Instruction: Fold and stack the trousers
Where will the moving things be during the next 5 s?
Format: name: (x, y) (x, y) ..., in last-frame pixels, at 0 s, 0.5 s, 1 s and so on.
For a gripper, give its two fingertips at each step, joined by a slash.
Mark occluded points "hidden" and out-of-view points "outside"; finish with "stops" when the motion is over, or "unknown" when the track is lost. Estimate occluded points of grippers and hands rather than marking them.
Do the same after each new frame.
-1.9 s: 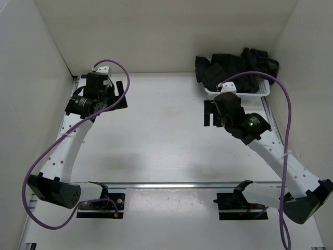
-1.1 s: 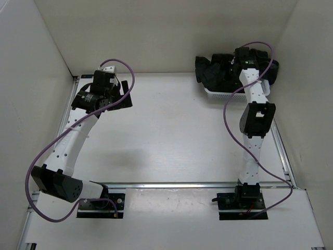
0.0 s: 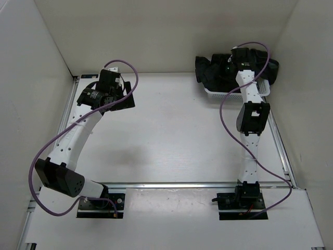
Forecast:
black trousers: (237, 72) (236, 70) (190, 99) (192, 122) (195, 136) (192, 134) (167, 113) (146, 92) (175, 125) (188, 136) (195, 142)
robot's left gripper: (114, 107)/(132, 104) (119, 106)/(138, 103) (106, 90)/(125, 84) (119, 123)/(129, 120) (148, 154)/(165, 154) (149, 157)/(162, 157) (129, 104)/(130, 104) (94, 86)/(96, 86) (169, 120)/(170, 120) (150, 102)/(167, 101) (139, 132)/(155, 129)
robot's right gripper: (216, 77)/(224, 80) (225, 59)/(225, 59) (196, 87)/(198, 85) (220, 123)/(220, 123) (212, 143)/(227, 150) (213, 135)/(222, 143) (193, 90)/(193, 90) (188, 89)/(199, 89) (221, 110)/(223, 110) (234, 123)/(251, 129) (201, 154)/(217, 155)

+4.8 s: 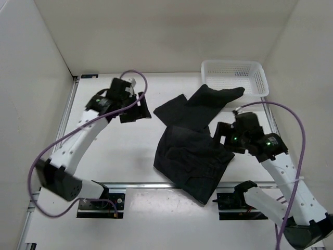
black trousers: (195, 142) (195, 142) (195, 142) (195, 142) (186, 138) (174, 132) (172, 137) (172, 137) (171, 138) (170, 140) (168, 141)
robot's left gripper: (136, 120)/(151, 116) (144, 131)/(160, 128) (161, 128)/(174, 126) (166, 130)/(166, 130) (138, 85)/(138, 85) (109, 114)/(121, 107) (109, 117)/(110, 116) (107, 147)/(119, 136) (109, 135)/(109, 135) (87, 113)/(87, 113) (87, 117)/(87, 117)
robot's right gripper: (210, 144)/(227, 147) (196, 165)/(211, 166) (192, 184)/(209, 184) (185, 192)/(185, 191) (202, 133)/(202, 133) (229, 115)/(230, 116) (233, 138)/(233, 138) (212, 160)/(225, 172) (210, 159)/(223, 171) (212, 152)/(225, 162) (205, 162)/(218, 173)

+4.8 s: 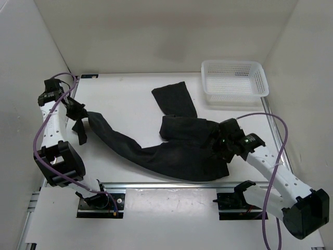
black trousers: (169, 141) (168, 141) (168, 142) (172, 115) (167, 105) (175, 130) (174, 142) (172, 147) stops
robot's left gripper: (87, 115)/(87, 115) (88, 118)/(88, 118) (88, 118)/(88, 118) (87, 113)/(87, 113) (73, 77)/(73, 77) (92, 136)/(92, 136) (79, 132)/(90, 118) (95, 109)/(102, 103) (142, 103)/(155, 98) (154, 104)/(166, 97) (162, 101)/(169, 96)
robot's right gripper: (202, 147)/(216, 157) (206, 166)/(218, 177) (206, 173)/(215, 182) (216, 136)/(216, 136) (244, 99)/(244, 99) (238, 158)/(238, 158) (239, 154)/(247, 165) (241, 136)/(241, 136) (200, 117)/(212, 120) (213, 129)/(225, 135) (212, 130)/(224, 135)

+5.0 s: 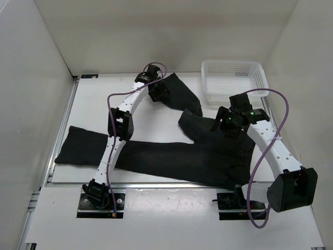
black trousers: (172, 147) (170, 147) (166, 147) (165, 144) (163, 145) (162, 145) (160, 143) stops
robot's left gripper: (161, 101)/(169, 95) (150, 97)/(150, 97) (111, 91)/(111, 91) (104, 73)/(104, 73) (89, 113)/(101, 103) (109, 110)/(115, 106) (93, 111)/(99, 106) (96, 108)/(101, 104) (114, 113)/(119, 110) (100, 116)/(105, 112) (96, 112)/(102, 108)
robot's right gripper: (212, 130)/(224, 135) (213, 129)/(226, 135) (216, 133)/(226, 138) (218, 131)/(228, 137) (221, 136)/(230, 142) (221, 139)/(223, 141) (223, 139)/(226, 142) (227, 125)/(231, 127) (194, 130)/(198, 131) (203, 141)/(207, 142) (202, 124)/(207, 126)

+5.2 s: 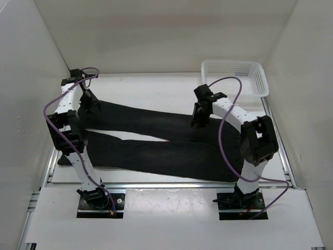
black trousers: (160, 142) (160, 142) (160, 142) (160, 143) (161, 144) (161, 141) (161, 135) (161, 135) (162, 134) stops
robot's left gripper: (94, 114)/(99, 110) (113, 112)/(119, 109) (139, 116)/(144, 114) (138, 111)/(144, 109) (128, 110)/(128, 110) (130, 134)/(130, 134) (131, 116)/(131, 116) (96, 136)/(98, 135) (103, 141)/(103, 141) (90, 127)/(96, 121) (74, 154)/(81, 144)
robot's right gripper: (193, 126)/(197, 127) (211, 134)/(215, 135) (185, 126)/(189, 128) (192, 144)/(195, 145) (214, 133)/(218, 135) (222, 145)/(225, 147) (226, 127)/(229, 129) (226, 133)/(235, 140) (229, 139)/(237, 145) (230, 138)/(240, 145) (228, 136)/(238, 142)

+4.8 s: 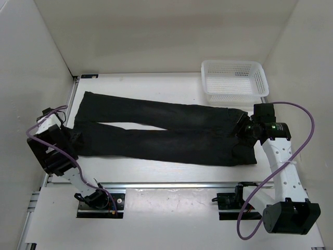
black trousers: (163, 132) (163, 132) (163, 132) (164, 131) (164, 131) (165, 128) (164, 127) (161, 128) (168, 127) (174, 125) (174, 125)
robot's left gripper: (75, 155)/(82, 143) (76, 153)/(79, 148) (78, 148)/(79, 148) (73, 141)/(73, 141) (74, 140)/(74, 140) (74, 137)/(74, 137) (67, 128)/(67, 128) (71, 105)/(71, 105) (86, 97)/(86, 97) (86, 90)/(97, 80) (90, 114)/(96, 110)
robot's right gripper: (229, 136)/(238, 142) (228, 135)/(238, 142) (229, 135)/(238, 141) (223, 161)/(230, 170) (226, 157)/(232, 167) (231, 157)/(231, 157) (243, 148)/(243, 148) (246, 132)/(246, 132) (244, 123)/(244, 123) (241, 113)/(250, 120) (242, 130)/(247, 133)

